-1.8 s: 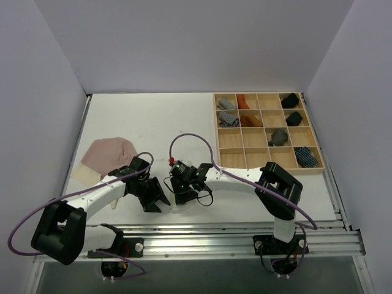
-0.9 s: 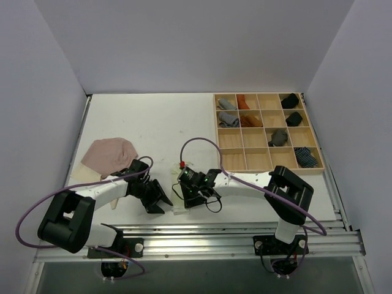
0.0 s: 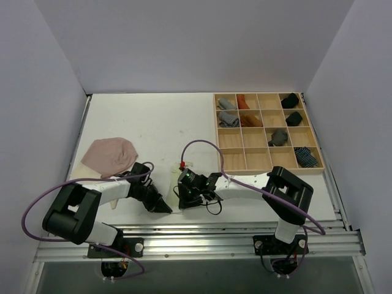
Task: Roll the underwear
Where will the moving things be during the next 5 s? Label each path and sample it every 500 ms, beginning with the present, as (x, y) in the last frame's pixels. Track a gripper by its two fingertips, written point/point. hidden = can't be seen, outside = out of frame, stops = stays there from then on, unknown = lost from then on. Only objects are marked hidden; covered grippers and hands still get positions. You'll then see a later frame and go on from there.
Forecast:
pale yellow underwear: (179, 187) (182, 178) stops
robot's left gripper: (171, 211)/(171, 211) (169, 198)/(169, 198) (167, 198)/(167, 198) (167, 197)/(167, 197) (166, 197)/(166, 197) (158, 191)/(162, 184) (151, 188)/(157, 180) (154, 191)/(160, 184) (157, 188)/(164, 179) (161, 191)/(169, 182) (165, 189)/(167, 187)
robot's right gripper: (181, 208)/(183, 207) (176, 205)/(182, 199) (172, 199)/(177, 192) (167, 204)/(171, 196) (169, 199)/(171, 195) (171, 198)/(171, 198) (167, 192)/(167, 192) stops

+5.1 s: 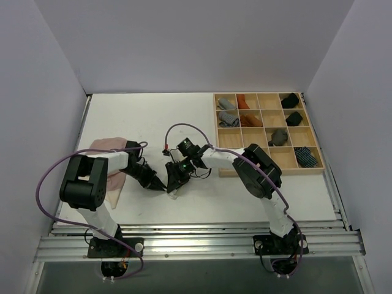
robot's left gripper: (166, 190)/(167, 188) (166, 189)/(166, 188) (163, 189)/(166, 185) (157, 189)/(164, 181) (160, 192)/(166, 184) (162, 186)/(167, 180) (167, 183)/(167, 182) (163, 186)/(163, 186) (162, 191)/(163, 191) stops
robot's right gripper: (168, 192)/(169, 191) (165, 194)/(169, 191) (168, 191)/(168, 191) (170, 187)/(170, 187) (168, 188)/(168, 188) (168, 186)/(168, 186) (169, 184)/(172, 185) (165, 185)/(170, 182) (162, 195)/(167, 190) (165, 198)/(169, 193) (164, 198)/(168, 193)

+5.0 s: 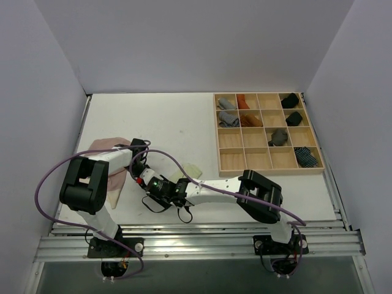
pale yellow underwear: (182, 179) (182, 179) (182, 179) (182, 180) (183, 180) (183, 180) (182, 181) (181, 184) (180, 187) (180, 189) (180, 193)
robot's left gripper: (161, 193)/(162, 193) (161, 194)/(162, 193) (160, 193)/(160, 193) (151, 186)/(158, 180) (156, 189)/(163, 182) (166, 189)/(170, 185) (168, 189)/(168, 189) (162, 195)/(163, 194) (161, 197)/(161, 197) (156, 197)/(160, 194) (153, 194)/(160, 189)
robot's right gripper: (164, 198)/(168, 193) (162, 199)/(167, 193) (164, 196)/(165, 196) (168, 191)/(168, 191) (169, 192)/(169, 192) (169, 192)/(170, 192) (172, 191)/(178, 188) (161, 201)/(167, 195) (162, 204)/(167, 200) (164, 206)/(165, 205) (165, 206)/(166, 206)

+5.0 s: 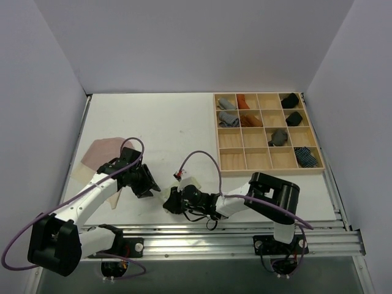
robot's left gripper: (153, 194)/(160, 189) (154, 200)/(162, 195) (156, 199)/(164, 194) (160, 196)/(161, 195) (157, 196)/(157, 196) (157, 197)/(157, 197) (157, 197)/(157, 197) (157, 197)/(157, 197) (153, 197)/(159, 194) (153, 193)/(161, 189) (154, 198)/(161, 193)
robot's right gripper: (165, 206)/(166, 206) (165, 206)/(166, 206) (164, 206)/(165, 206) (166, 204)/(172, 202) (162, 199)/(168, 195) (159, 206)/(163, 202) (158, 208)/(163, 203) (160, 206)/(162, 205) (163, 205)/(164, 205) stops

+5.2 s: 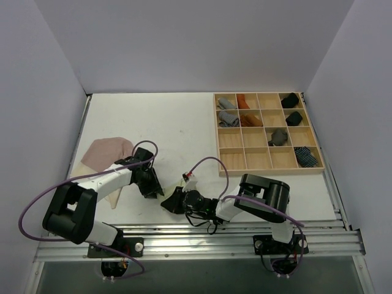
pale yellow underwear: (179, 195) (179, 195) (179, 196) (179, 197) (179, 197) (179, 198) (178, 199) (178, 201) (178, 201) (176, 201) (173, 201)
robot's left gripper: (157, 197)/(163, 194) (161, 196)/(161, 196) (158, 199)/(159, 199) (159, 199)/(159, 199) (159, 199)/(160, 199) (157, 199)/(160, 198) (146, 190)/(154, 185) (153, 201)/(161, 196) (160, 202)/(165, 198) (165, 199)/(165, 199) (155, 198)/(156, 198)
robot's right gripper: (164, 206)/(164, 206) (160, 206)/(165, 205) (169, 211)/(175, 207) (161, 207)/(166, 202) (158, 209)/(162, 204) (162, 206)/(163, 205) (166, 207)/(166, 207) (166, 209)/(167, 209) (166, 209)/(167, 209) (166, 210)/(170, 209) (164, 206)/(169, 203)

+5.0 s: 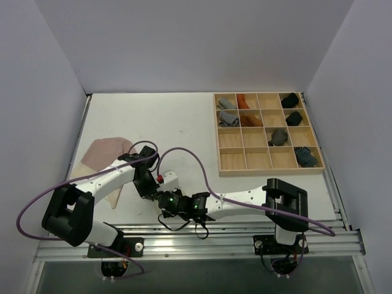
robot's left gripper: (155, 199)/(155, 199) (153, 200)/(153, 200) (153, 201)/(153, 200) (153, 201)/(153, 201) (146, 196)/(155, 190) (155, 201)/(163, 195) (163, 203)/(167, 200) (164, 199)/(165, 199) (157, 204)/(157, 203) stops
robot's right gripper: (163, 207)/(168, 204) (155, 211)/(160, 207) (152, 211)/(158, 206) (157, 209)/(157, 208) (165, 209)/(166, 209) (167, 210)/(168, 210) (166, 210)/(167, 210) (164, 209)/(172, 207) (160, 213)/(167, 209) (155, 215)/(163, 211) (157, 215)/(160, 213)

